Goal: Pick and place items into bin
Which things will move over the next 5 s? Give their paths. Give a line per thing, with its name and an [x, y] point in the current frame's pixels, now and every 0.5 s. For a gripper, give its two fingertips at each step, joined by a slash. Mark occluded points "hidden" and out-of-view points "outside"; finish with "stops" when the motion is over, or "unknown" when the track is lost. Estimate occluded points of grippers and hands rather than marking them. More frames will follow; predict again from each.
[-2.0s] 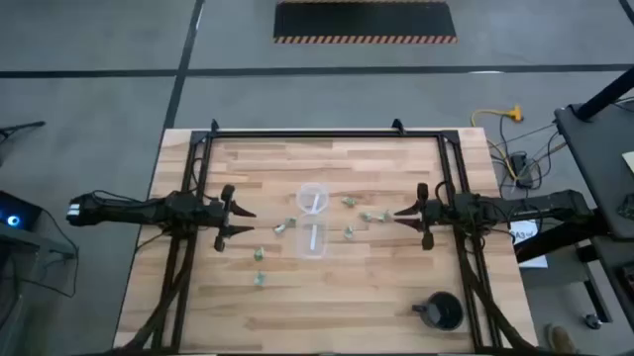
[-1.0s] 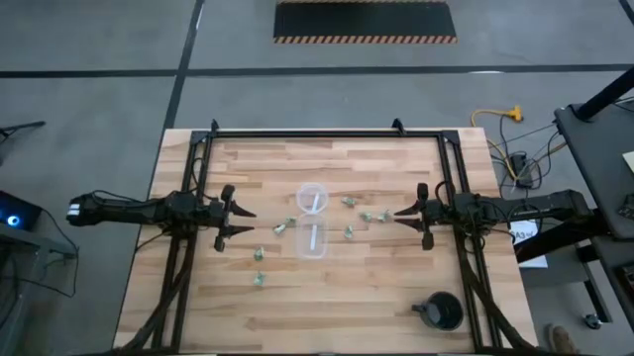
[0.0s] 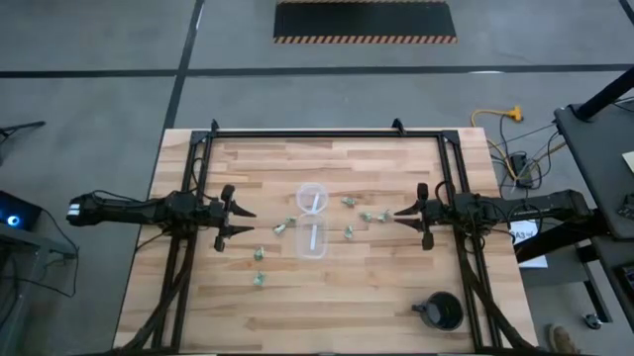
robot's right gripper: [394, 219]/[394, 215] [394, 219]/[394, 215] [394, 219]/[394, 215] [394, 219]/[394, 215] [394, 219]/[394, 215] [394, 219]/[394, 215] [394, 219]/[394, 215] [394, 218]/[394, 214] [394, 218]/[394, 214] [398, 194]/[399, 190] [407, 189]/[408, 185]

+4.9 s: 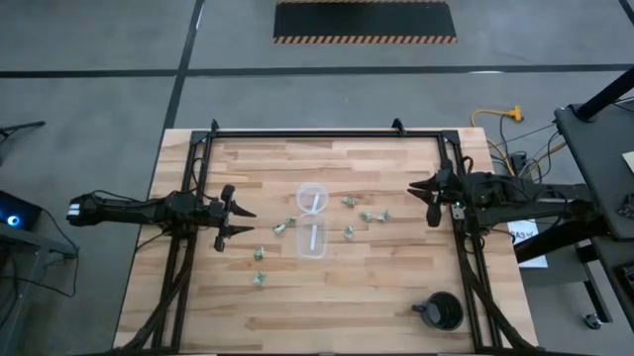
robot's right gripper: [408, 190]/[410, 186] [400, 193]/[401, 190] [394, 206]/[395, 202] [391, 212]/[392, 208] [389, 208]/[390, 205] [389, 211]/[390, 207] [388, 217]/[390, 207] [386, 222]/[388, 212] [381, 220]/[384, 210] [382, 223]/[386, 214] [379, 217]/[382, 209]

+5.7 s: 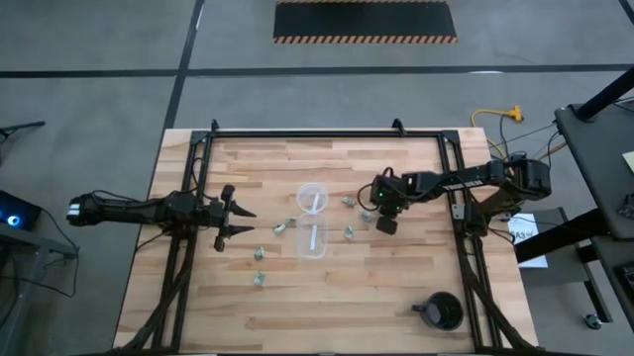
green wrapped candy: hidden [347, 211] [343, 204] [331, 193] [319, 191] [313, 198] [312, 203] stops
robot's right gripper: [380, 211]/[380, 211] [354, 211]/[354, 211] [342, 206]/[342, 206] [330, 196]/[330, 196] [316, 190]/[316, 190] [313, 193]/[313, 193] [314, 196]/[314, 191] [332, 204]/[330, 193] [363, 213]/[358, 202] [369, 218]/[363, 208] [367, 223]/[361, 213]

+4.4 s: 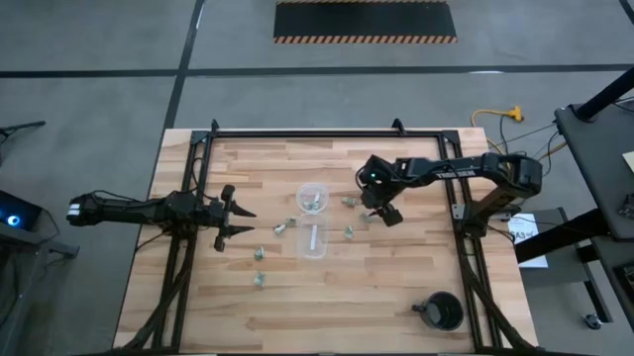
green wrapped candy: [366, 217] [366, 218] [356, 217] [347, 217] [331, 201] [325, 195] [319, 195] [316, 195] [315, 199] stops
robot's right gripper: [369, 216]/[363, 205] [369, 222]/[362, 213] [364, 219]/[362, 217] [346, 220]/[346, 220] [329, 199]/[329, 199] [321, 193]/[321, 192] [316, 195]/[316, 195] [315, 194]/[315, 194] [315, 196]/[315, 192] [315, 199]/[315, 189] [327, 211]/[326, 202]

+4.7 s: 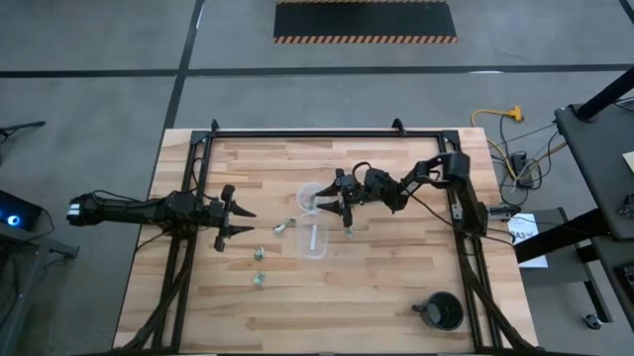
robot's right gripper: [317, 205]/[316, 195] [340, 212]/[338, 203] [351, 218]/[349, 210] [353, 233]/[350, 225] [349, 232]/[348, 223] [346, 235]/[345, 227] [348, 236]/[347, 228] [346, 232]/[345, 224] [353, 240]/[350, 232] [352, 236]/[350, 230] [344, 223]/[344, 223]

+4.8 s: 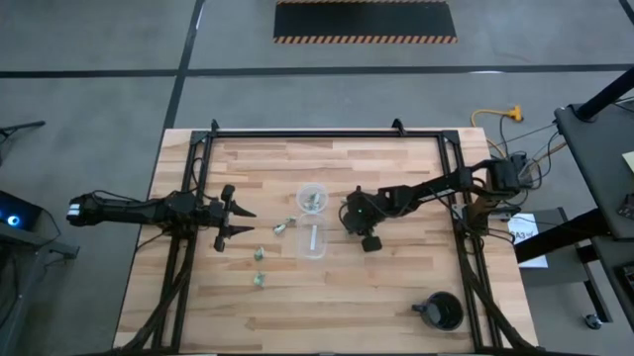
green wrapped candy: [353, 231] [341, 214] [330, 197] [323, 195] [317, 196] [313, 200] stops
robot's right gripper: [350, 231]/[350, 231] [335, 210]/[335, 210] [330, 196]/[330, 196] [323, 193]/[323, 193] [316, 195]/[316, 195] [314, 197]/[315, 193] [316, 203]/[316, 194] [340, 205]/[340, 196] [345, 204]/[347, 196] [347, 203]/[348, 200] [341, 201]/[341, 201]

